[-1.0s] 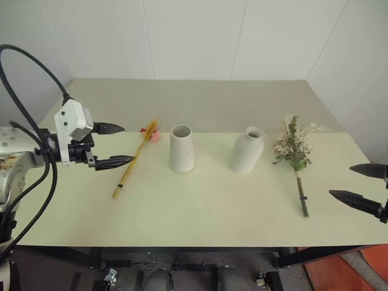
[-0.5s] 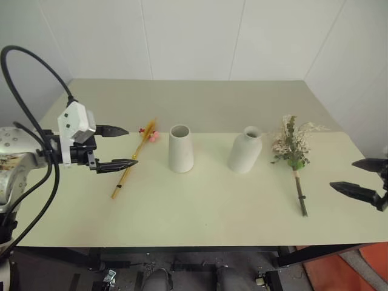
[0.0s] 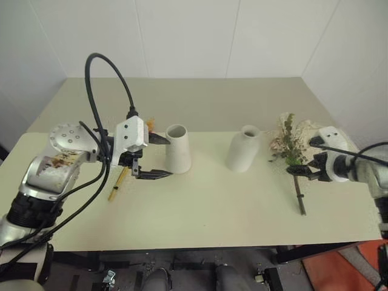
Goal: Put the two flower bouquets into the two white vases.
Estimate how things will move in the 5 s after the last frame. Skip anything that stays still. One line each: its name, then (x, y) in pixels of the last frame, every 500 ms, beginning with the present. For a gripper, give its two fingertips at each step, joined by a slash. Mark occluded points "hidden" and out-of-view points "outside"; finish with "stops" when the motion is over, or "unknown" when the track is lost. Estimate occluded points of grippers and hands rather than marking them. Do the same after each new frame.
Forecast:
pink rose bouquet: (296, 155) (295, 153) (294, 124) (301, 31) (296, 42) (286, 59) (287, 67) (294, 81) (299, 99) (298, 102) (297, 105)
yellow wheat bouquet with pink flowers: (136, 154) (136, 154) (136, 154) (136, 154) (136, 154) (136, 154) (136, 154) (136, 154) (137, 141) (139, 110) (140, 78)
left gripper: (171, 143)/(173, 173) (172, 152)/(174, 182) (167, 150)/(170, 179) (156, 145)/(160, 173) (149, 145)/(155, 173) (148, 145)/(154, 173) (133, 137)/(146, 161) (113, 130)/(134, 145) (117, 129)/(135, 139) (127, 113)/(139, 118) (136, 96)/(142, 96)
right gripper: (309, 143)/(286, 170) (298, 143)/(290, 172) (296, 119)/(291, 140) (290, 51)/(284, 50) (281, 66)/(276, 65) (269, 87)/(264, 86) (268, 97)/(256, 98) (268, 111)/(244, 119) (262, 130)/(241, 145) (265, 140)/(246, 160) (268, 150)/(251, 175)

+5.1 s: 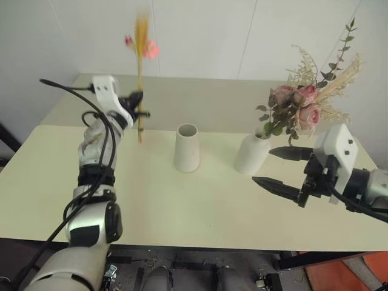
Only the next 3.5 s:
yellow wheat bouquet with pink flowers: (141, 72) (143, 25) (190, 35) (199, 53) (195, 97) (192, 95) (196, 95) (197, 95)
left gripper: (138, 93)/(142, 92) (148, 30)/(150, 28) (190, 58)/(194, 57) (194, 82)/(198, 81) (189, 89)/(199, 96) (150, 113)/(165, 130) (127, 126)/(138, 150) (125, 130)/(132, 156)
right gripper: (269, 152)/(252, 178) (269, 157)/(249, 181) (274, 161)/(252, 182) (275, 161)/(252, 182) (276, 160)/(253, 182) (292, 164)/(269, 187) (352, 172)/(327, 192) (348, 170)/(323, 192)

